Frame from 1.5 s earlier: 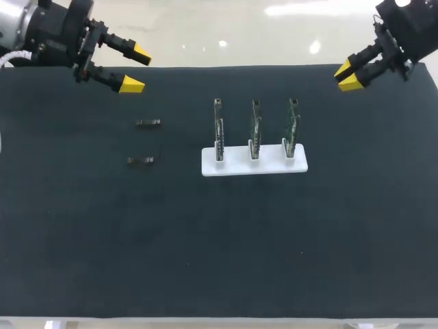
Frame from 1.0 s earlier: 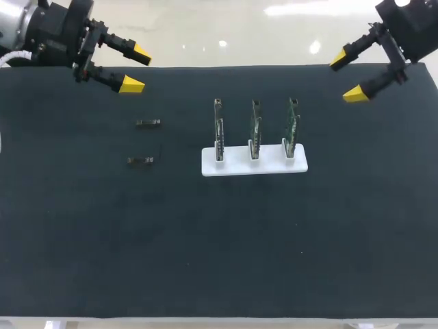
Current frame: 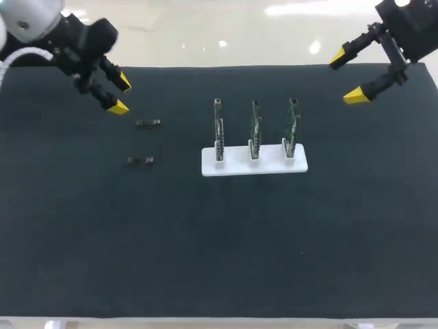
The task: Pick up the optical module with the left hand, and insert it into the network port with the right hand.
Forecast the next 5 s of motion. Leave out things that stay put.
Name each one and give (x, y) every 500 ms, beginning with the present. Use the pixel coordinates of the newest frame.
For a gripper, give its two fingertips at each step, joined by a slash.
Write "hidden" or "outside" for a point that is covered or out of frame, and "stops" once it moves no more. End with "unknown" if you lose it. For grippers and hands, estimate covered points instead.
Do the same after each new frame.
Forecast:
small metal optical module: (140, 161) (140, 161) (140, 161) (140, 161) (140, 161) (140, 161) (140, 161) (140, 161) (140, 161) (140, 161) (140, 149)
robot's left gripper: (127, 86)/(124, 114) (131, 100)/(131, 130) (131, 100)/(131, 130) (128, 111)/(125, 139) (132, 118)/(126, 145) (135, 126)/(131, 153) (134, 142)/(130, 171) (134, 143)/(130, 172) (135, 149)/(132, 171) (133, 152)/(131, 170) (134, 148)/(132, 160)

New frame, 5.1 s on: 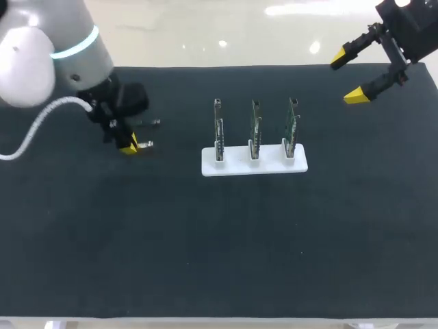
small metal optical module: (140, 146) (136, 132) (133, 119) (142, 106) (168, 94) (190, 86) (207, 85) (217, 83) stops
robot's left gripper: (133, 143)/(131, 154) (131, 121)/(127, 133) (126, 109)/(123, 121) (130, 105)/(126, 117) (164, 89)/(161, 102) (193, 89)/(193, 102) (210, 87)/(211, 101) (217, 85)/(218, 98) stops
robot's right gripper: (345, 99)/(333, 68) (345, 99)/(333, 68) (345, 99)/(333, 68) (346, 99)/(333, 68) (345, 99)/(333, 68) (345, 99)/(333, 68) (345, 99)/(333, 68) (345, 99)/(333, 68) (343, 99)/(331, 68) (296, 86)/(290, 57) (248, 72)/(249, 45)

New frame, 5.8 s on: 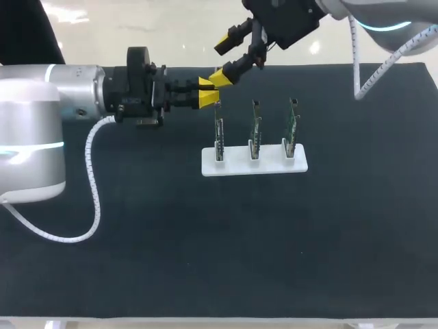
small metal optical module: (218, 83) (218, 83) (218, 83) (218, 83) (217, 84) (217, 85) (226, 84) (242, 82) (258, 80) (257, 81) (255, 82)
robot's left gripper: (217, 85)/(218, 98) (217, 85)/(218, 98) (218, 85)/(218, 98) (217, 85)/(218, 99) (213, 74)/(215, 105) (177, 70)/(176, 101) (156, 68)/(151, 98) (153, 65)/(146, 95) stops
robot's right gripper: (214, 82)/(219, 53) (213, 87)/(217, 63) (217, 77)/(218, 71) (217, 77)/(217, 72) (217, 78)/(218, 73) (217, 78)/(218, 73) (218, 78)/(219, 73) (229, 79)/(229, 74) (257, 76)/(256, 72) (261, 77)/(259, 73) (257, 79)/(256, 75)

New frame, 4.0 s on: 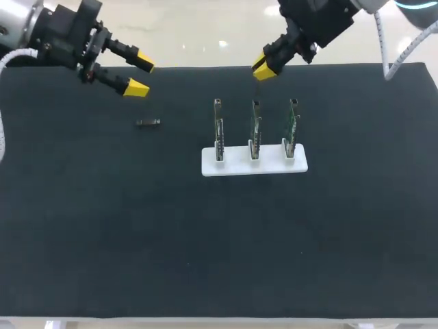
small metal optical module: (258, 80) (257, 81) (255, 82) (254, 84) (253, 85) (254, 88) (255, 89) stops
robot's right gripper: (257, 76)/(256, 72) (261, 77)/(259, 73) (257, 79)/(256, 75) (254, 80)/(253, 75) (254, 81)/(253, 77) (255, 82)/(254, 78) (256, 83)/(255, 79) stops

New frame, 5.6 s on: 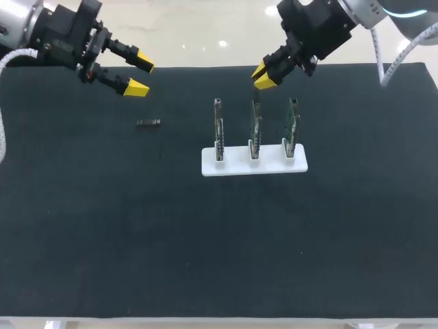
small metal optical module: (256, 91) (256, 91) (257, 90) (256, 90) (256, 90) (256, 92) (256, 106) (256, 109) stops
robot's right gripper: (257, 85)/(256, 81) (257, 85)/(256, 81) (257, 85)/(256, 80) (257, 84)/(256, 80) (257, 84)/(256, 80) (257, 86)/(256, 81) (258, 88)/(256, 82) (259, 88)/(258, 83) (256, 93)/(256, 93) (256, 97)/(256, 96) (256, 98)/(255, 97)

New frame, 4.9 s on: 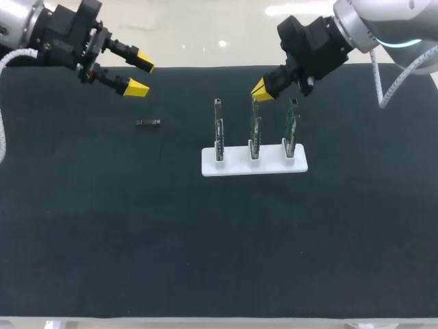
robot's left gripper: (153, 65)/(145, 95) (153, 65)/(145, 95) (153, 65)/(145, 95) (153, 65)/(145, 95) (153, 65)/(145, 95) (149, 70)/(145, 98) (137, 66)/(137, 94) (127, 61)/(124, 87) (124, 64)/(120, 90) (132, 77)/(128, 102) (132, 79)/(128, 103)
robot's right gripper: (256, 98)/(255, 97) (258, 92)/(258, 92) (295, 78)/(295, 78) (343, 81)/(343, 81) (349, 87)/(344, 73) (352, 95)/(341, 65) stops

